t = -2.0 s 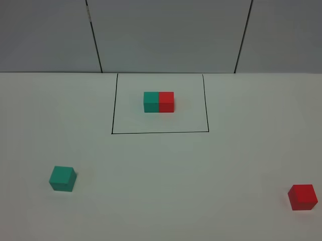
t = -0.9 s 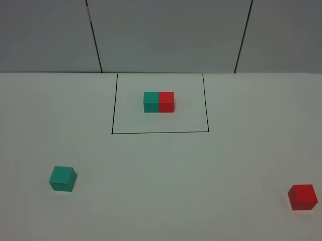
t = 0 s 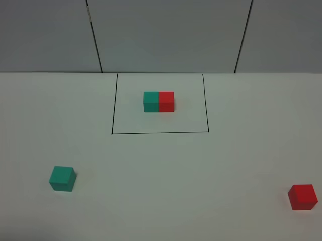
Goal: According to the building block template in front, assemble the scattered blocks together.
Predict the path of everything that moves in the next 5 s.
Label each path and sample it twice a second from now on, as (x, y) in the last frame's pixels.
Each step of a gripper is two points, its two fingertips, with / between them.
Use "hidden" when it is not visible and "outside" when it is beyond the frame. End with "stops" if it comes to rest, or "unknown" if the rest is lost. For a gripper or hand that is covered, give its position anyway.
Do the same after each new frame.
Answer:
left gripper: outside outside (10, 152)/(4, 115) (22, 158)/(22, 120) (39, 163)/(44, 128) (57, 168)/(63, 135) (57, 182)/(67, 150) (54, 189)/(65, 158) (54, 191)/(65, 160) (52, 191)/(62, 160) (50, 192)/(59, 161)

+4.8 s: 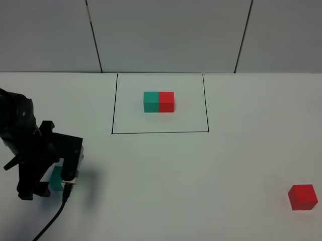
green cube: (63, 179) (63, 179) (63, 179) (63, 179) (63, 179) (63, 178) (63, 177) (63, 176) (69, 173) (91, 154) (117, 142)
left gripper: (48, 190)/(57, 159) (52, 193)/(61, 162) (53, 197)/(64, 165) (53, 198)/(65, 167) (54, 195)/(65, 166) (56, 191)/(65, 166) (58, 185)/(65, 167) (58, 183)/(65, 167) (66, 180)/(72, 163) (88, 163)/(89, 145) (114, 149)/(113, 132)

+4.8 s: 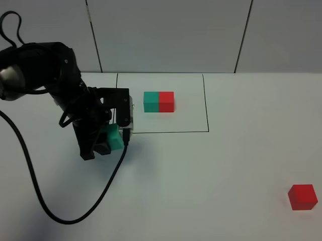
green cube: (112, 138) (128, 151) (144, 163) (146, 167) stops
left gripper: (108, 147)/(107, 129) (126, 156)/(126, 140) (143, 164)/(144, 150) (145, 167)/(146, 154) (148, 167)/(149, 154) (149, 167)/(149, 154) (149, 167)/(148, 154) (149, 170)/(149, 151) (147, 173)/(149, 149) (151, 165)/(151, 141) (154, 157)/(152, 132)

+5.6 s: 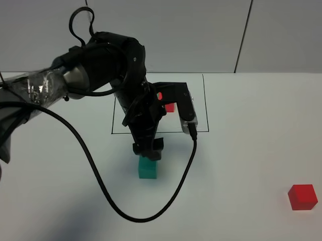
left gripper: (158, 147)/(153, 123) (166, 122)/(155, 100) (163, 118)/(150, 97) (139, 130)/(126, 107) (115, 142)/(101, 118) (87, 164)/(68, 135) (66, 183)/(34, 150) (48, 197)/(14, 163) (29, 209)/(1, 177) outside outside

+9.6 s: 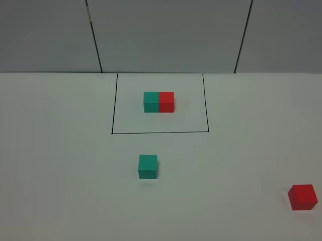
right gripper: outside outside outside outside outside outside outside (310, 207)/(303, 176) (303, 210)/(296, 180) (296, 213)/(289, 184) (292, 215)/(285, 186)

